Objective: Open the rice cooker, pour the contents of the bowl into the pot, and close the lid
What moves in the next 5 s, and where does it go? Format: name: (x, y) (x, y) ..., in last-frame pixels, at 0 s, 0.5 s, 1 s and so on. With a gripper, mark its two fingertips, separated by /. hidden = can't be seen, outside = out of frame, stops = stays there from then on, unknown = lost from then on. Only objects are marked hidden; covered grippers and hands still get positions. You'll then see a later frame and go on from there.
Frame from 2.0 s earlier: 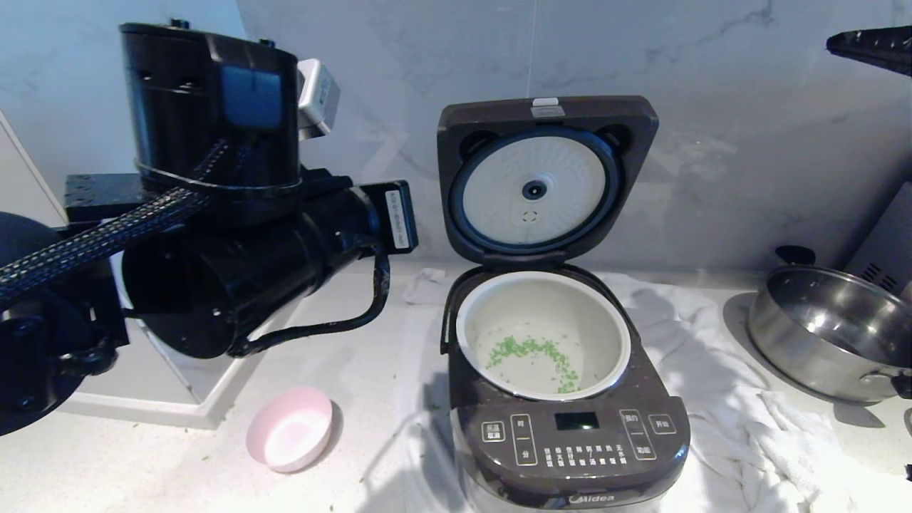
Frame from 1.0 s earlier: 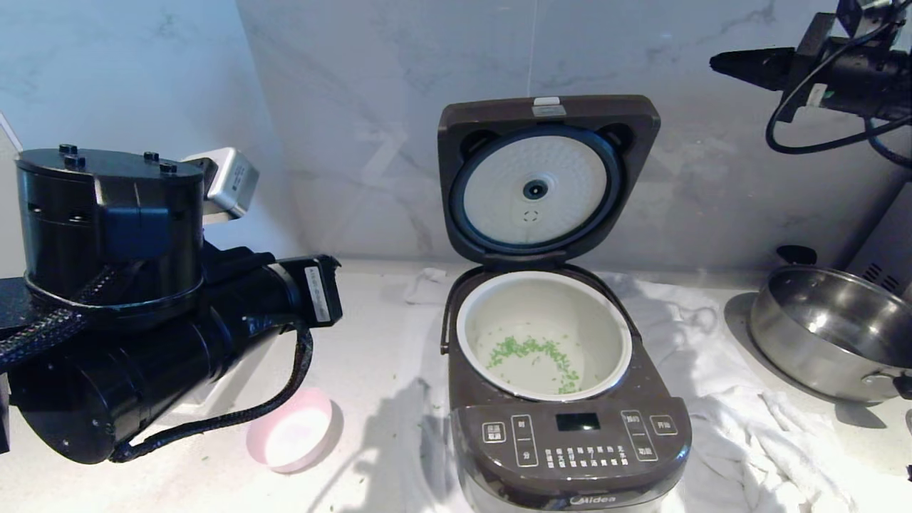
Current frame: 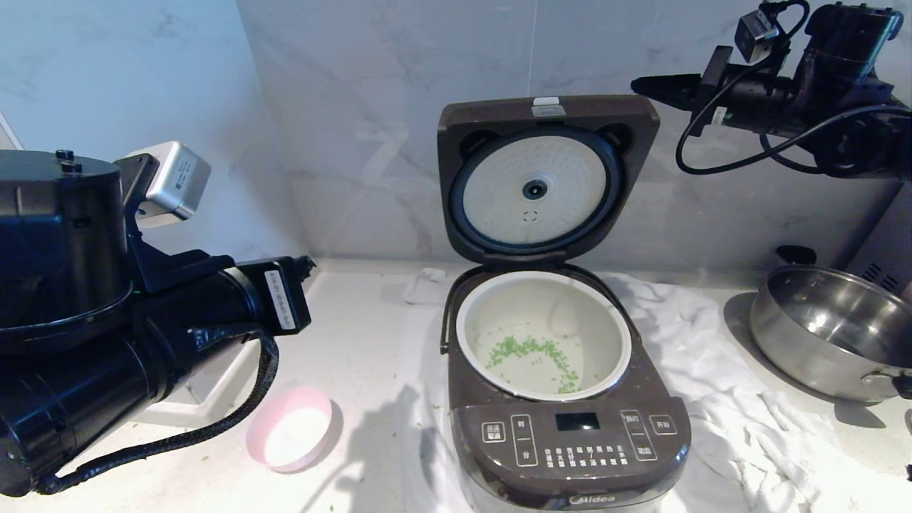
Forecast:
brown rice cooker lid: (543, 180) (543, 180) (540, 198) (553, 247) (556, 268) (559, 287) (559, 303) (558, 319) (556, 323) stops
robot's left gripper: (299, 264)/(302, 263) (283, 269)/(286, 268) (280, 265)/(283, 265) (311, 178)/(314, 177) (488, 246)/(492, 246) (517, 254)/(521, 254) (487, 319)/(490, 320) (478, 332)/(481, 332) (480, 345)/(483, 345) (481, 361)/(484, 362) (491, 364)/(493, 365)
robot's right gripper: (637, 83)/(637, 84) (617, 101)/(617, 102) (592, 145)/(592, 146) (598, 197)/(598, 198) (608, 231)/(608, 232) (605, 248)/(605, 249) (601, 266)/(601, 267) (600, 295)/(600, 296) (593, 314)/(593, 315) (591, 349)/(591, 349) (595, 363)/(595, 363)

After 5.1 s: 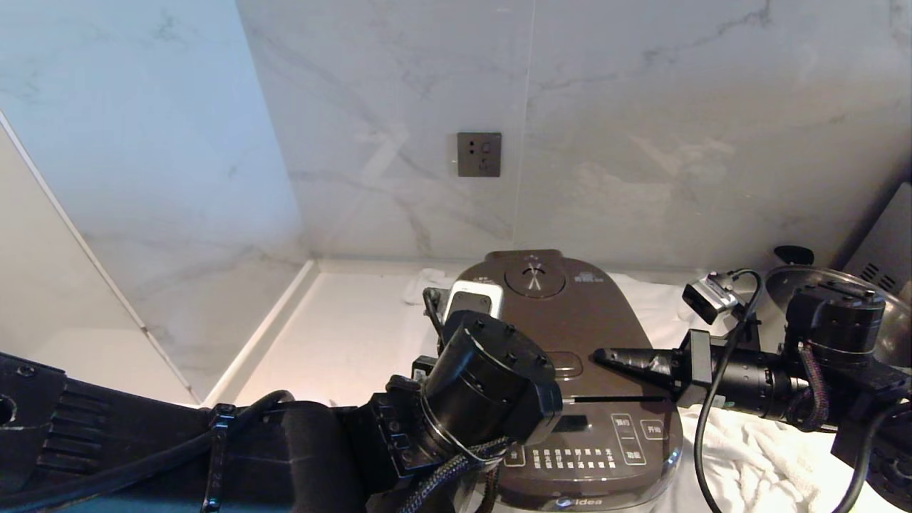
robot's left gripper: (491, 362)/(493, 363) (451, 246)/(454, 246) (342, 238)/(345, 237) (307, 216)/(310, 216) (245, 239)/(249, 238) (172, 295)/(175, 295) (106, 359)/(110, 359) outside/(2, 402) outside outside outside
robot's right gripper: (596, 364)/(596, 364) (599, 363)/(599, 363) (599, 378)/(599, 378) (607, 332)/(607, 332) (640, 292)/(640, 292) (664, 309)/(665, 309) (765, 291)/(766, 290) outside outside outside outside

